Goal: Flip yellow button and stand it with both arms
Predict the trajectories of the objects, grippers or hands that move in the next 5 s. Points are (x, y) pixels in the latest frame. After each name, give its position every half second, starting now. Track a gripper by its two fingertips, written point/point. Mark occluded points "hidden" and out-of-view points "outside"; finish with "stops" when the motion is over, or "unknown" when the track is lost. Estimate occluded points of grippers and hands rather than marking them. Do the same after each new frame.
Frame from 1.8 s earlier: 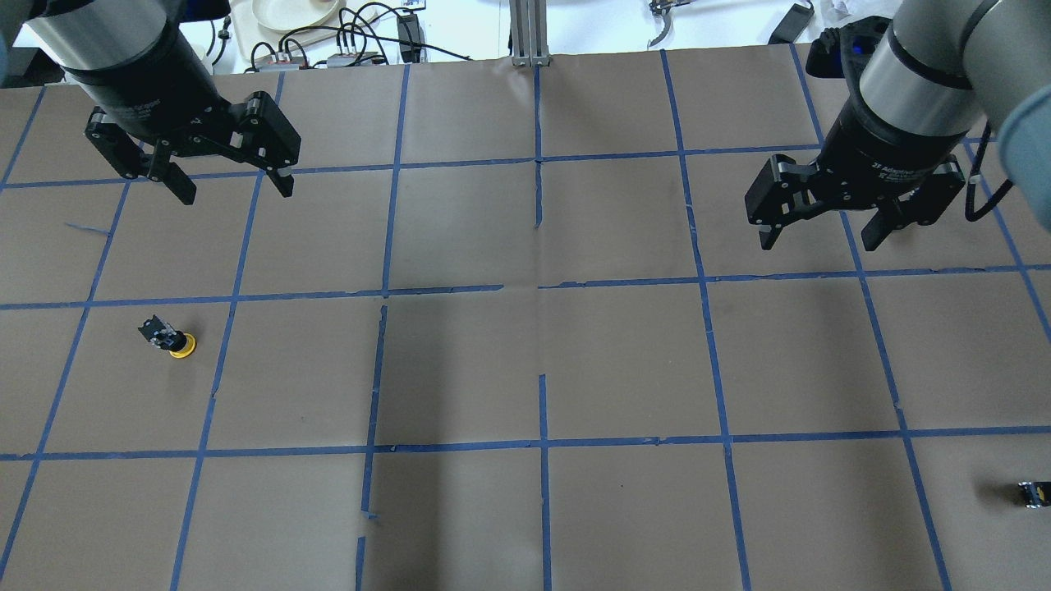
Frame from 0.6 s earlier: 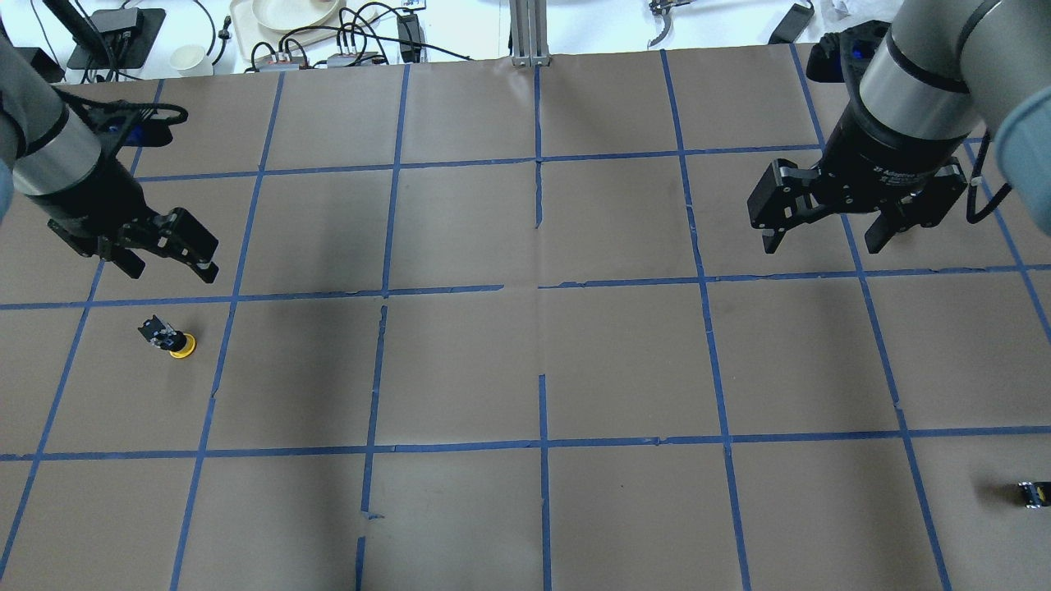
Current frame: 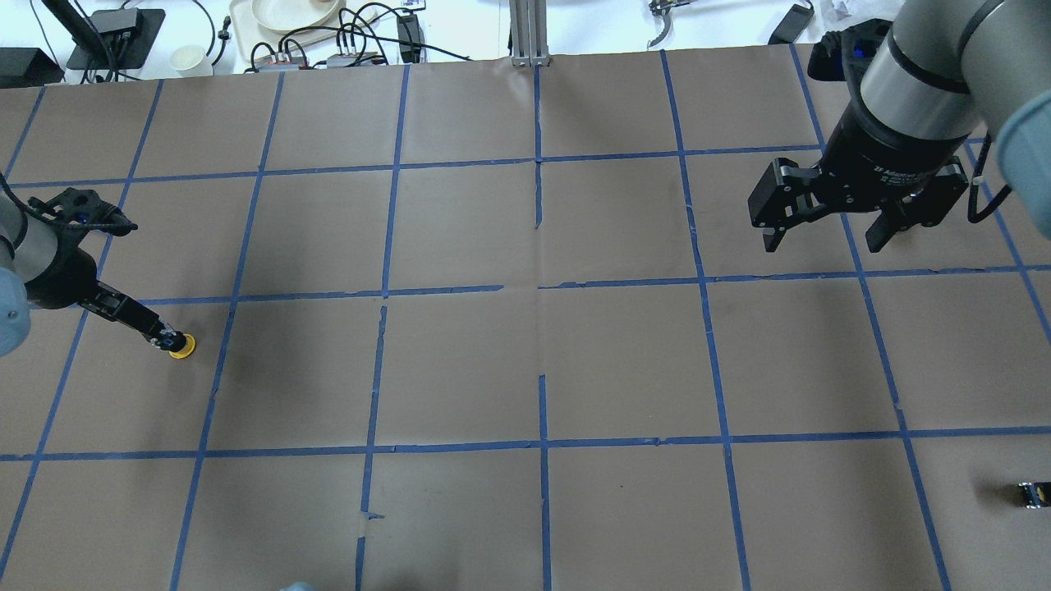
yellow push button: (168, 338) (168, 338) (168, 338) (168, 337) (185, 326) (209, 311) (325, 284) (465, 262) (533, 192) (551, 164) (553, 163)
robot's left gripper: (105, 308)/(157, 330) (120, 315)/(160, 346) (135, 316)/(167, 348) (143, 320)/(166, 344) (150, 322)/(164, 337) (190, 300)/(204, 315) (307, 279)/(320, 284) (448, 265)/(465, 256) (527, 204)/(536, 180) (537, 182)/(542, 155) (540, 182)/(543, 154)
robot's right gripper: (772, 244)/(868, 245) (770, 249)/(865, 250) (770, 249)/(864, 250) (770, 248)/(864, 249) (767, 243)/(862, 254) (759, 234)/(851, 253) (727, 198)/(800, 250) (709, 158)/(761, 234) (694, 130)/(732, 218) (670, 91)/(694, 191) (623, 106)/(646, 206)

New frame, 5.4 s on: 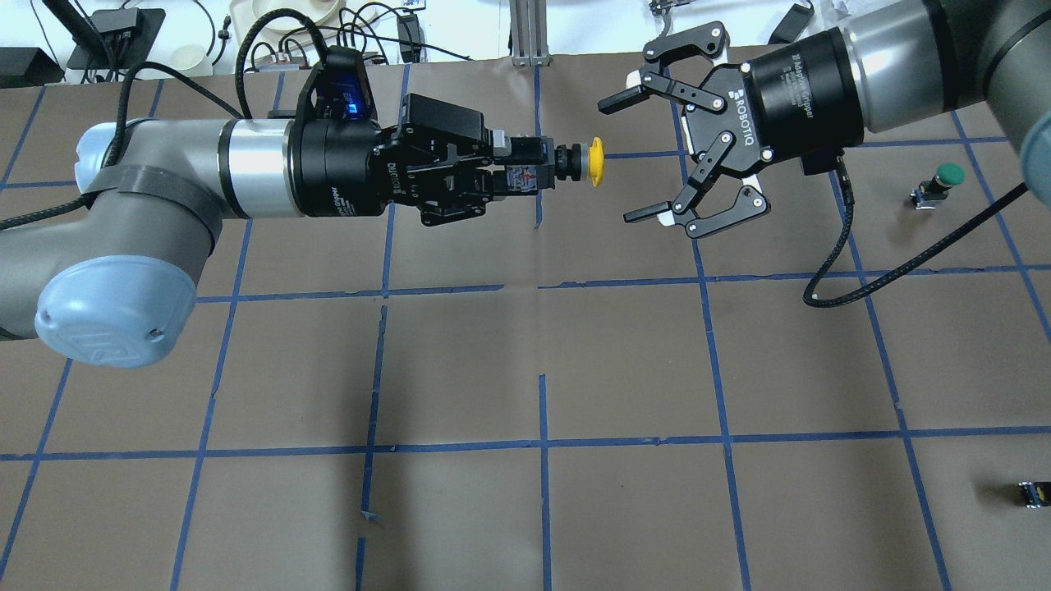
yellow push button: (553, 163) (553, 163) (553, 163) (553, 163) (553, 162) (555, 162) (619, 200) (683, 238) (750, 274) (839, 291) (926, 307)
robot's left gripper: (540, 182)/(544, 155) (540, 182)/(544, 155) (540, 182)/(544, 155) (539, 181)/(544, 154) (539, 182)/(544, 155) (536, 186)/(541, 149) (520, 203)/(531, 141) (448, 234)/(478, 192) (330, 223)/(386, 205) (223, 188)/(298, 187) (202, 186)/(286, 188)
robot's right gripper: (599, 116)/(623, 217) (592, 120)/(614, 220) (586, 113)/(604, 212) (581, 127)/(595, 205) (578, 146)/(586, 191) (580, 145)/(588, 190) (619, 137)/(627, 180) (684, 165)/(699, 204) (757, 247)/(787, 268) (838, 283)/(872, 286) (926, 284)/(953, 276)

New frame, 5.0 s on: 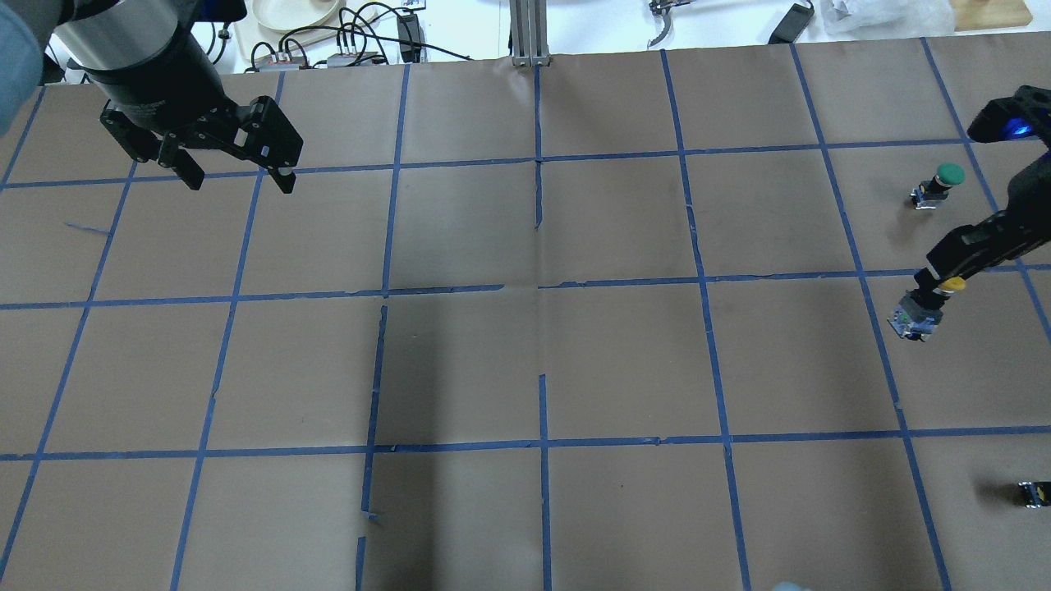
yellow push button: (925, 307) (969, 317) (1002, 325) (997, 324) (988, 326) stops
robot's left gripper: (203, 186)/(287, 188) (194, 190)/(281, 191) (193, 182)/(278, 178) (175, 184)/(261, 180) (171, 189)/(258, 185) (169, 191)/(256, 187) (168, 191)/(255, 187) (169, 191)/(256, 186) (165, 191)/(252, 185) stops
robot's right gripper: (923, 283)/(950, 276) (997, 305)/(1017, 286) (1015, 322)/(1028, 298) (1012, 322)/(1021, 297) (999, 327)/(1005, 301) (1002, 341)/(1016, 290) (1034, 339)/outside (1025, 333)/outside (941, 298)/(1022, 294) (869, 244)/(961, 254) (792, 238)/(890, 254)

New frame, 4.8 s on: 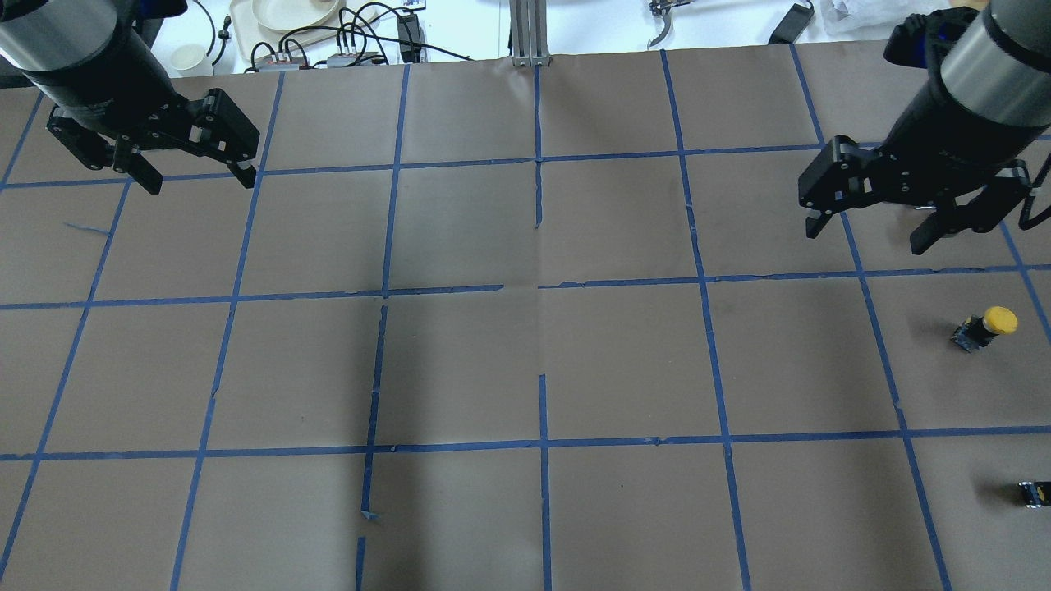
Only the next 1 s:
robot's right gripper: (815, 232)/(912, 246) (776, 249)/(875, 265) (774, 259)/(872, 274)

